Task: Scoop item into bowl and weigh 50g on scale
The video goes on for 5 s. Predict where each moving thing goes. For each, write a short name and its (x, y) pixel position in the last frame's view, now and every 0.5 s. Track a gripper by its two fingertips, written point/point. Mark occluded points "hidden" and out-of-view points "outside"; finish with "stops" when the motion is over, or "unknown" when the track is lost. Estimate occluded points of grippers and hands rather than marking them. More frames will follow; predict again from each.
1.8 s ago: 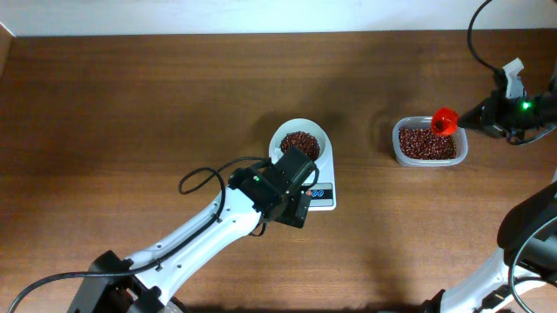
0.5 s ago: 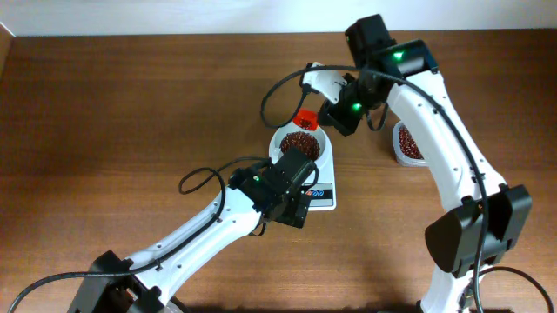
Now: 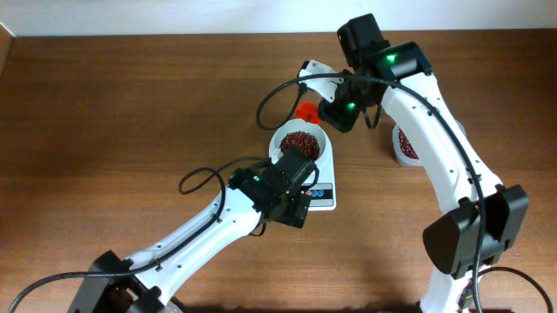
red plastic scoop: (321, 115) (321, 115) (329, 108) (415, 111) (442, 125) (442, 132) stops
robot's right gripper: (321, 115)/(321, 115) (320, 115)/(320, 115) (321, 112)/(321, 112) (426, 99)/(427, 99) (439, 129)/(440, 130) (427, 138)/(427, 139) (426, 131)/(447, 135) (450, 127)/(483, 130) (412, 99)/(453, 102) (403, 99)/(443, 102) (403, 99)/(443, 102)

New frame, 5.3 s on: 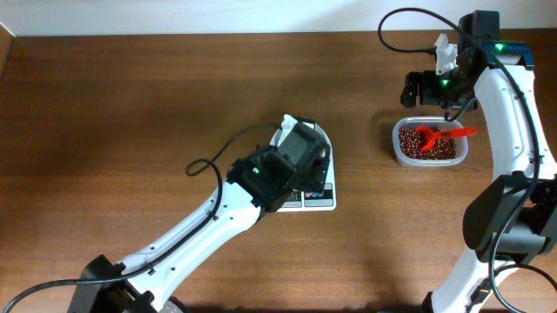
robot's left gripper: (274, 159)/(317, 167) (271, 155)/(315, 163) (271, 182)/(313, 193) stops
robot's right gripper: (403, 99)/(443, 102) (403, 99)/(443, 102) (403, 99)/(443, 102) (403, 99)/(443, 102) (403, 99)/(443, 102) (403, 99)/(443, 102) (403, 99)/(443, 102) (403, 99)/(443, 102) (418, 74)/(470, 70) (418, 153)/(473, 148) (406, 183)/(452, 180)

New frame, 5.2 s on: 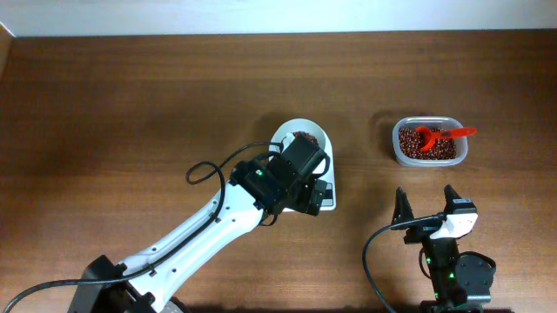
robot's left gripper: (272, 183)/(314, 194) (272, 183)/(314, 194) (272, 183)/(314, 194) (272, 183)/(314, 194) (261, 202)/(303, 214) (246, 194)/(288, 200) (232, 149)/(279, 153) (144, 167)/(184, 165) (139, 191)/(176, 178) (135, 194)/(172, 179) (142, 195)/(187, 188)

